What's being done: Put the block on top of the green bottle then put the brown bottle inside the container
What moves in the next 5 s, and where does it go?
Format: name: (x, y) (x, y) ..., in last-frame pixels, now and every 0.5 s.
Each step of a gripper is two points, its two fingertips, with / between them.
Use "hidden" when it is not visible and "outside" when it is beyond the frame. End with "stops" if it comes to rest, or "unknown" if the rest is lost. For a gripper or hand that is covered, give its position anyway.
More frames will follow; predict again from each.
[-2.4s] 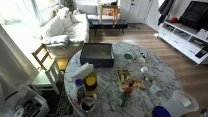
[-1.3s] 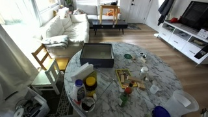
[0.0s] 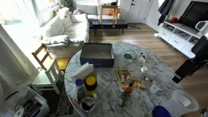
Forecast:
gripper: (187, 75)/(175, 81) (170, 81)/(153, 82) (162, 85)/(145, 82) (161, 84)/(144, 81) (154, 83)/(138, 80) (147, 81)/(132, 78) (145, 81)/(130, 78) (143, 81)/(129, 77) (143, 81)/(129, 78) (142, 82)/(128, 78) (138, 79)/(126, 76)

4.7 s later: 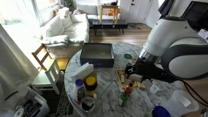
rectangular wooden block: (135, 78) (130, 77) (129, 85) (133, 88) (132, 89) (131, 89) (130, 89) stops
gripper: (141, 81)/(128, 78) (136, 79)/(123, 76) (136, 86)/(122, 86) (139, 88)/(125, 89) (139, 89)/(125, 90) (138, 90)/(124, 90) (137, 89)/(123, 89) (136, 89)/(123, 89) (136, 89)/(123, 89) (136, 89)/(123, 89) (138, 88)/(122, 88)

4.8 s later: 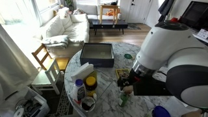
brown sauce bottle with red cap: (129, 89) (129, 89) (129, 89) (129, 89) (129, 89) (129, 89) (129, 89) (129, 89) (129, 89) (129, 88) (128, 84)
gripper: (138, 89)/(122, 89) (138, 83)/(123, 82) (141, 76)/(126, 74) (142, 80)/(128, 78) (139, 83)/(130, 82) (137, 84)/(131, 83) (138, 86)/(130, 84) (135, 85)/(133, 85) (139, 86)/(129, 84) (138, 84)/(129, 82) (136, 84)/(131, 83)

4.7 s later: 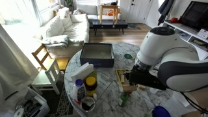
brown sauce bottle with red cap: (129, 88) (126, 81) (124, 73) (119, 62) (111, 64) (107, 70) (105, 76) (103, 83) (101, 85) stops
gripper: (136, 84)/(131, 83) (135, 81)/(130, 80) (131, 66)/(127, 65) (127, 54)/(123, 53) (118, 56)/(114, 54) (115, 65)/(110, 64) (112, 70)/(108, 69) (109, 75)/(104, 75) (107, 78)/(102, 78) (106, 77)/(98, 78) (109, 68)/(96, 69)

